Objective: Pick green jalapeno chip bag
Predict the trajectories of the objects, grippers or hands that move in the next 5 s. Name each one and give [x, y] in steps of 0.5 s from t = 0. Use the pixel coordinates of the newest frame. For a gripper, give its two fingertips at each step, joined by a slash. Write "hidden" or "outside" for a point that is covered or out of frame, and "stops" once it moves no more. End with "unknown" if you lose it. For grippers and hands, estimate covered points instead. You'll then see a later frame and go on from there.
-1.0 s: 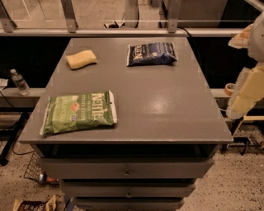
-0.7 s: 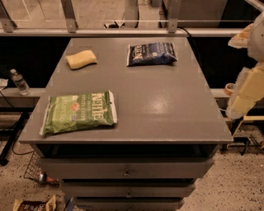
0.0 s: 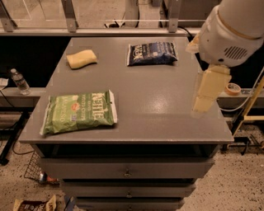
green jalapeno chip bag: [79, 113] [79, 113] [79, 113] [79, 113] [79, 113] [79, 113] [79, 113] [79, 112] [78, 112] [77, 108] [80, 102]
robot gripper with yellow fingers: [196, 116]/[187, 50] [172, 123]/[164, 65] [151, 130]/[151, 76] [136, 131]/[139, 79] [123, 130]/[127, 80] [115, 129]/[119, 80] [109, 128]/[113, 80] [105, 129]/[109, 84] [102, 127]/[108, 88] [103, 112]/[106, 98] [106, 99]/[107, 93]

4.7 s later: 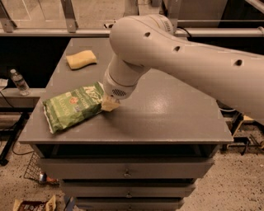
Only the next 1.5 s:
green jalapeno chip bag: [76, 106] [82, 100] [88, 94] [92, 90]
robot gripper with yellow fingers: [103, 107]/[105, 101] [107, 95]/[109, 90] [111, 83]/[112, 78] [113, 75]/[114, 71]

